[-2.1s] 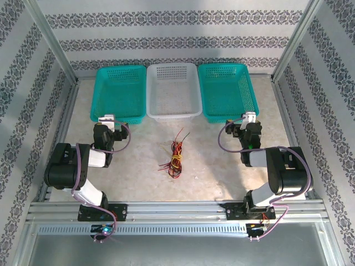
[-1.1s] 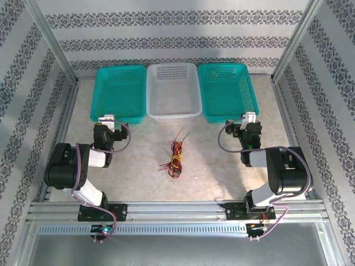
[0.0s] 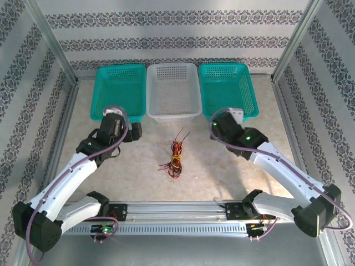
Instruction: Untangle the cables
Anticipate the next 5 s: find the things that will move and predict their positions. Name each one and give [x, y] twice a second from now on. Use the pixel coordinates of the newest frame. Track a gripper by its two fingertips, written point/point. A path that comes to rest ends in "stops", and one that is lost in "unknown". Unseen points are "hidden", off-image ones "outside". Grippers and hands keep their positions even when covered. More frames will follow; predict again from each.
red, black and yellow cable bundle: [176, 158] [176, 158] [176, 158] [177, 156] [176, 146] [175, 130] [171, 132] [171, 134] [169, 129] [164, 123] [167, 126]
yellow cable: [176, 159] [176, 159] hidden hidden [175, 144] [173, 133] [168, 134] [166, 134] [164, 128] [160, 122] [162, 124]
red cable: [175, 158] [175, 158] [176, 158] [176, 157] [175, 147] [175, 131] [170, 133] [171, 135] [169, 130] [164, 125] [167, 127]
robot's left gripper: [116, 128]/[137, 127] [129, 123]/[146, 120] [132, 124]/[148, 120] [133, 125]/[148, 121] [127, 120]/[144, 113] [155, 116]/[166, 116] [167, 121]/[171, 122] [171, 123]/[172, 123] [161, 114]/[162, 113] [157, 114]/[158, 114] [161, 113]/[162, 113]
robot's right gripper: [219, 128]/[242, 131] [174, 162]/[194, 157] [165, 163]/[183, 161] [172, 162]/[181, 162] [178, 155]/[179, 155] [180, 137]/[181, 136] [174, 136]/[175, 136] [173, 136]/[175, 135] [200, 126]/[221, 121] [205, 127]/[225, 130] [181, 109]/[190, 108]

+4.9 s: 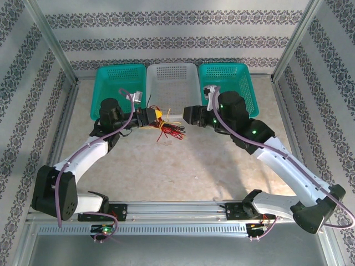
red, black and yellow cable bundle: [166, 125] [168, 127] [169, 129] [170, 131] [170, 122] [170, 113] [165, 104] [158, 102] [155, 106] [158, 112] [166, 117]
yellow cable: [162, 124] [163, 126] [164, 128] [165, 130] [166, 121] [166, 113] [161, 107] [155, 108] [153, 111] [156, 111] [164, 110]
red cable: [166, 127] [168, 129] [169, 131] [170, 132] [170, 123] [170, 114] [165, 105] [158, 103] [156, 107] [159, 113] [166, 119]
robot's left gripper: [161, 114]/[161, 114] [164, 114]/[164, 114] [166, 117]/[166, 117] [167, 119]/[167, 119] [169, 118]/[169, 118] [170, 103]/[170, 103] [157, 90]/[158, 90] [145, 92]/[146, 91] [145, 98]/[146, 98] [148, 103]/[149, 103] [159, 107]/[160, 107]
robot's right gripper: [184, 110]/[194, 110] [169, 115]/[177, 114] [167, 118]/[172, 116] [174, 114]/[174, 114] [179, 110]/[179, 110] [176, 108]/[176, 108] [175, 116]/[175, 116] [169, 124]/[169, 124] [172, 127]/[172, 127] [170, 115]/[170, 115] [182, 79]/[182, 79]

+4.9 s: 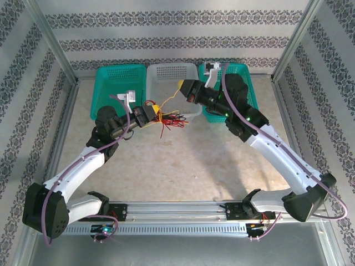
red, black and yellow cable bundle: [165, 117] [169, 119] [171, 122] [171, 125] [171, 128] [171, 131] [171, 131] [171, 131] [171, 131] [171, 131] [174, 125]
yellow cable: [163, 110] [167, 111] [174, 115] [176, 119] [173, 123] [170, 126] [169, 126] [169, 126] [169, 126] [170, 126] [172, 120]
red cable: [165, 119] [169, 121] [171, 124] [171, 126] [171, 129] [171, 132] [171, 132] [171, 132] [171, 132] [171, 132] [174, 127]
robot's left gripper: [157, 107]/[158, 107] [162, 109]/[163, 109] [164, 110]/[165, 110] [166, 112]/[166, 113] [166, 117]/[166, 117] [166, 117]/[167, 117] [167, 116]/[167, 117] [167, 116]/[167, 116] [167, 116]/[167, 117] [167, 117]/[167, 118] [169, 112]/[169, 112]
robot's right gripper: [180, 83]/[180, 83] [188, 78]/[188, 78] [194, 93]/[198, 97] [209, 95]/[214, 99] [187, 121]/[195, 117] [190, 129]/[194, 127] [192, 128]/[192, 127] [188, 128]/[193, 126] [188, 129]/[193, 126] [190, 127]/[190, 127] [194, 117]/[194, 117]

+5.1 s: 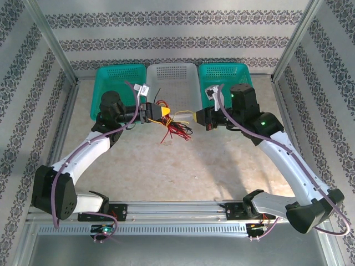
red, black and yellow cable bundle: [174, 124] [172, 117] [164, 107] [158, 107] [158, 110] [153, 111] [140, 109] [147, 123] [171, 148] [170, 152] [168, 151]
yellow cable: [173, 119] [175, 117] [164, 117] [158, 117] [167, 109] [188, 106] [222, 110] [230, 99] [223, 92] [217, 94] [198, 97]
red cable: [174, 125] [172, 119] [164, 109] [159, 108] [159, 112] [154, 113] [141, 110] [147, 124] [171, 149] [171, 152] [169, 151]
robot's left gripper: [169, 110]/[169, 110] [168, 104]/[168, 104] [157, 94]/[158, 94] [147, 97]/[149, 96] [151, 100]/[152, 100] [142, 104]/[143, 104] [130, 101]/[131, 100] [141, 115]/[142, 114] [166, 138]/[175, 137] [139, 130]/[157, 129] [169, 108]/[178, 108]
robot's right gripper: [194, 115]/[194, 115] [188, 120]/[188, 120] [175, 141]/[175, 141] [165, 143]/[165, 143] [181, 100]/[181, 100] [217, 102]/[217, 102] [247, 110]/[247, 110] [263, 98]/[263, 98] [260, 93]/[260, 93] [248, 95]/[248, 95] [224, 99]/[224, 99]

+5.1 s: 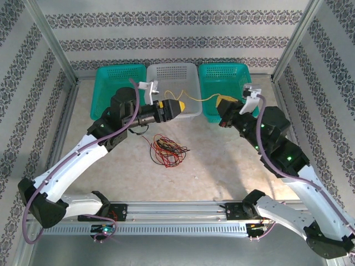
yellow cable: [194, 98] [184, 90] [174, 83] [164, 80] [152, 89] [124, 80] [111, 81] [117, 89] [113, 92] stops
robot's left gripper: [176, 106]/[184, 105] [186, 105]/[192, 101] [183, 99]/[185, 97] [178, 95]/[181, 92] [174, 95]/[175, 94] [129, 74]/[129, 74] [115, 73]/[116, 73] [122, 89]/[134, 88] [116, 90]/[130, 88] [143, 133]/[152, 133] [145, 139]/[153, 137]
robot's right gripper: [219, 98]/[219, 98] [199, 98]/[199, 98] [193, 104]/[193, 104] [182, 118]/[182, 118] [177, 121]/[177, 121] [204, 113]/[216, 112] [209, 123]/[219, 123] [209, 124]/[219, 124] [205, 125]/[216, 125] [184, 150]/[194, 149] [178, 146]/[181, 146]

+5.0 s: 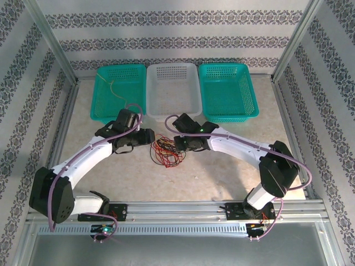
red, black and yellow cable bundle: [168, 151] [168, 152] [168, 152] [168, 152] [168, 152] [168, 152] [168, 152] [168, 156] [173, 155] [179, 153] [179, 153]
red cable: [169, 151] [169, 152] [169, 152] [169, 152] [169, 152] [169, 152] [169, 152] [175, 145] [176, 132] [175, 119] [177, 111]
robot's left gripper: [145, 139]/[153, 137] [157, 146]/[165, 145] [160, 145]/[168, 145] [160, 142]/[169, 142] [159, 139]/[169, 138] [158, 140]/[168, 139] [158, 141]/[168, 140] [161, 130]/[171, 130] [176, 121]/[186, 124] [190, 120]/[193, 122] [190, 117]/[191, 119]
robot's right gripper: [179, 146]/[181, 146] [184, 145]/[192, 143] [185, 147]/[195, 146] [187, 145]/[187, 145] [183, 128]/[194, 125] [182, 148]/[191, 146] [188, 147]/[188, 147] [194, 119]/[194, 119] [201, 94]/[201, 94] [202, 82]/[202, 82] [218, 79]/[219, 79]

